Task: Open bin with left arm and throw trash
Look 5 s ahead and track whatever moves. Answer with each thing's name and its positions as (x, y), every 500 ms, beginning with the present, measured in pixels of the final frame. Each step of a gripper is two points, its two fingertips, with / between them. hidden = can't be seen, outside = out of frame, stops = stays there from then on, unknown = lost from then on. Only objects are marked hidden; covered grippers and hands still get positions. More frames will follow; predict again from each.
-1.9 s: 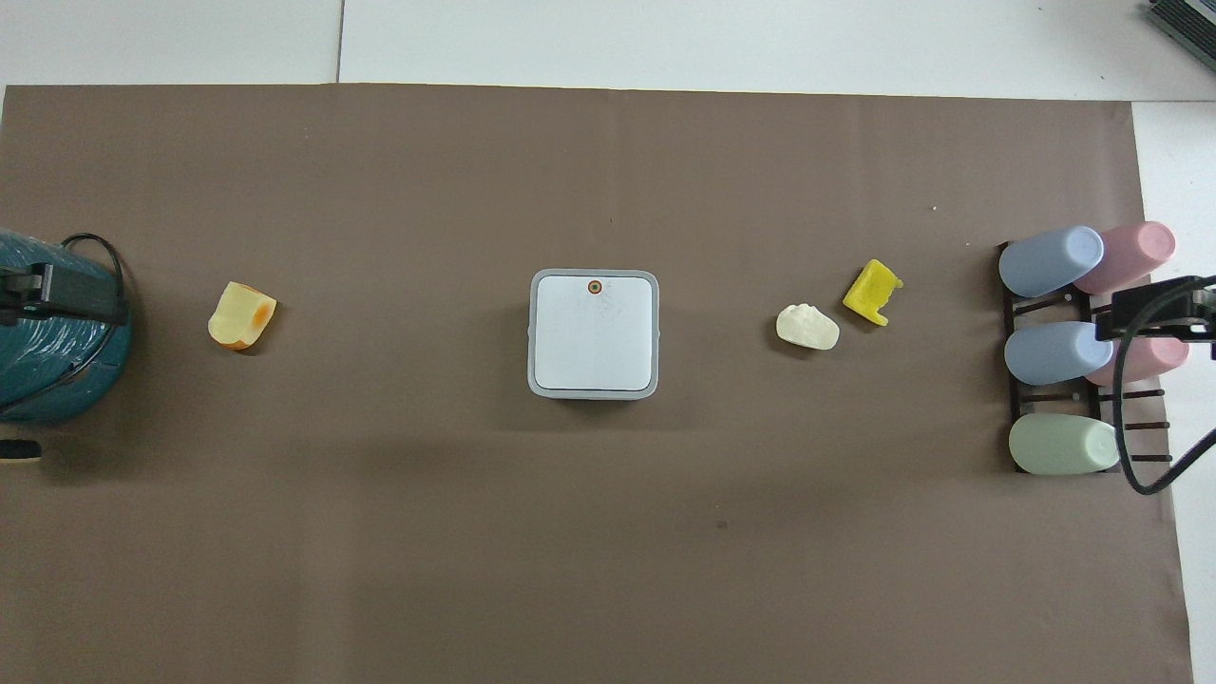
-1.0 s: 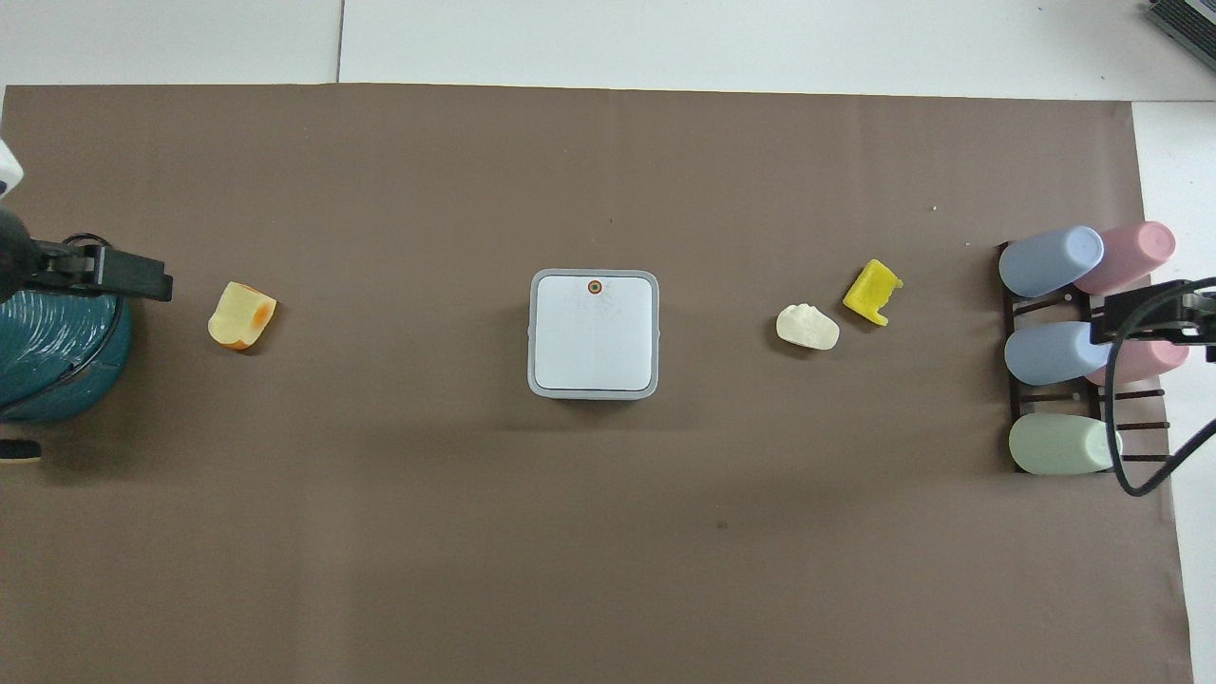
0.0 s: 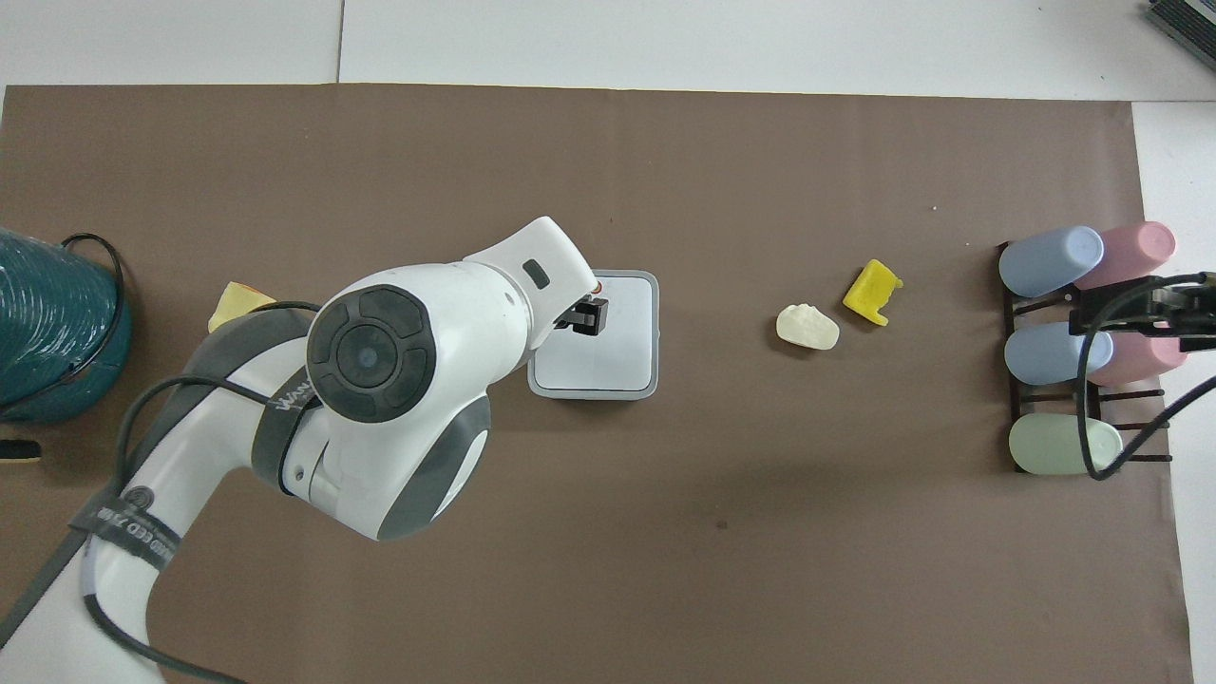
white bin lid: (593, 332) (593, 332) (593, 337) (593, 355) (593, 368) stops
off-white food scrap: (808, 327) (808, 327) (808, 327) (807, 327) (806, 330) (796, 320) (762, 290) (672, 276) (600, 294) (602, 317) (604, 321)
robot's left gripper: (584, 300)/(517, 290) (589, 285)/(588, 285) (592, 293)/(591, 293) (531, 370)/(530, 370) (441, 399)/(438, 399) (360, 363)/(306, 363) (241, 339)/(156, 339) (144, 271)/(44, 273) (110, 244)/(7, 248) (162, 228)/(74, 233) (228, 257)/(154, 261)
robot's right gripper: (1183, 339)/(1078, 323) (997, 319)/(914, 314) (893, 304)/(824, 300) (862, 324)/(799, 317) (854, 346)/(796, 341) (812, 341)/(796, 339) (798, 305)/(793, 304) (668, 291)/(663, 288) (604, 315)/(600, 312) (628, 324)/(582, 297) (786, 258)/(717, 232)

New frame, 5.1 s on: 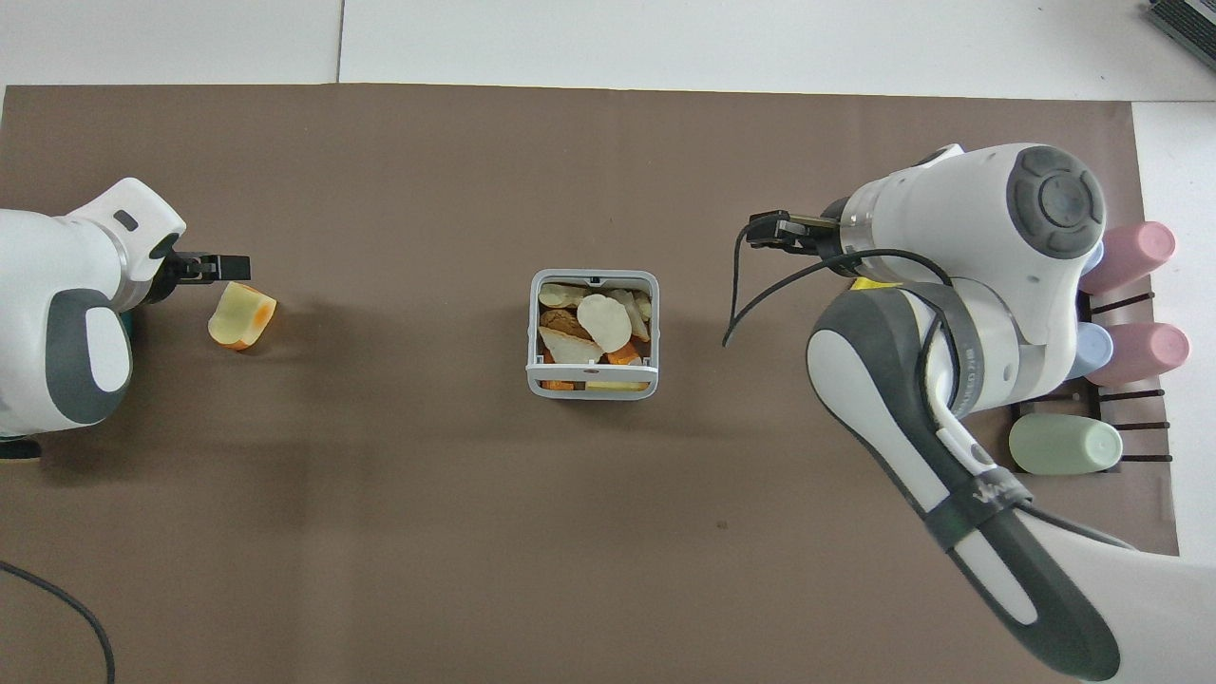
yellow-orange food chunk: (241, 315) (239, 315) (230, 312) (244, 294) (419, 307) (551, 335) (596, 345) (606, 352) stops
bright yellow scrap: (872, 291) (872, 291) (872, 291) (872, 291) (872, 273) (870, 250) (843, 250) (807, 249) (705, 267) (625, 289) (583, 304)
robot's left gripper: (238, 266)/(165, 267) (261, 301)/(200, 292) (239, 295)/(229, 294) (246, 273)/(240, 273) (427, 281)/(421, 281) (545, 307)/(539, 306) (606, 297)/(554, 285) (623, 298)/(543, 279) (535, 290)/(457, 282) (368, 300)/(283, 309) (215, 275)/(121, 282)
robot's right gripper: (824, 254)/(754, 238) (898, 256)/(843, 290) (885, 269)/(838, 310) (891, 277)/(845, 318) (872, 292)/(858, 304) (859, 278)/(858, 278) (832, 270)/(830, 270) (794, 275)/(792, 275) (693, 284)/(692, 283) (599, 326)/(596, 325) (589, 336)/(577, 329)

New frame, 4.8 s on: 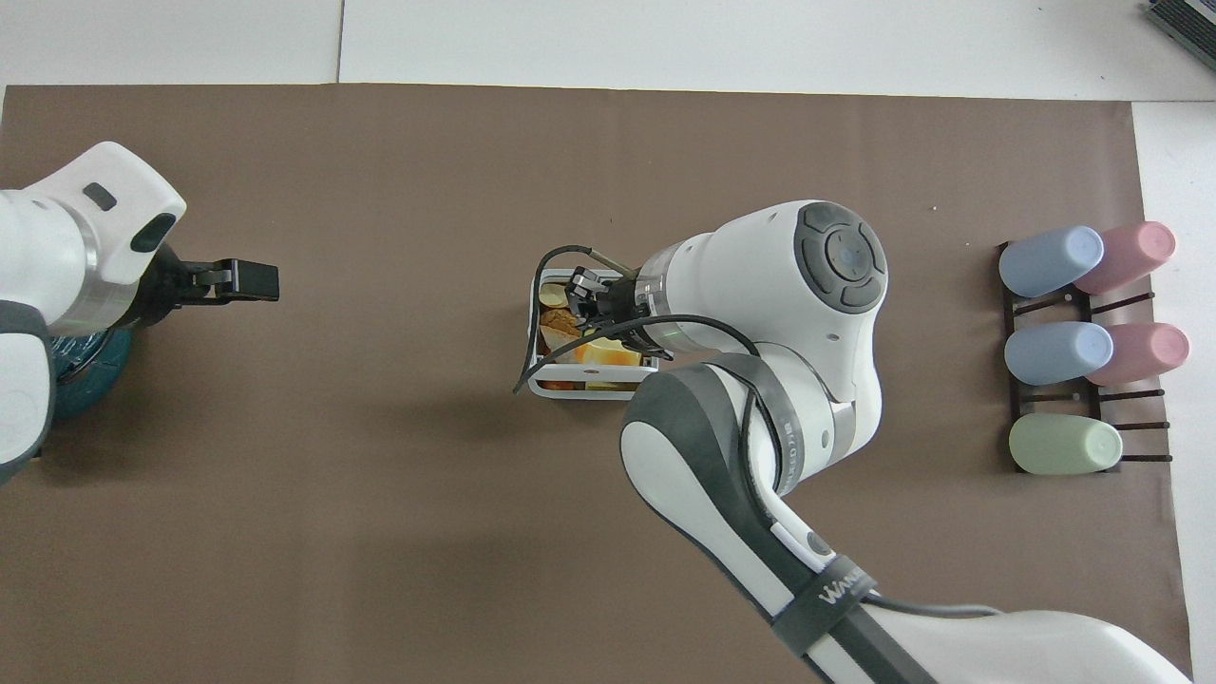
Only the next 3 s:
bright yellow scrap: (591, 298) (571, 313) stops
robot's left gripper: (270, 288)/(179, 296) (125, 267)/(19, 271) (134, 293)/(28, 296) stops
robot's right gripper: (592, 327)/(585, 322) (599, 344)/(565, 322) (731, 275)/(659, 239) (961, 249)/(874, 225) (1138, 304)/(1034, 285) (1203, 349)/(1089, 332) (1190, 350)/(1078, 333)

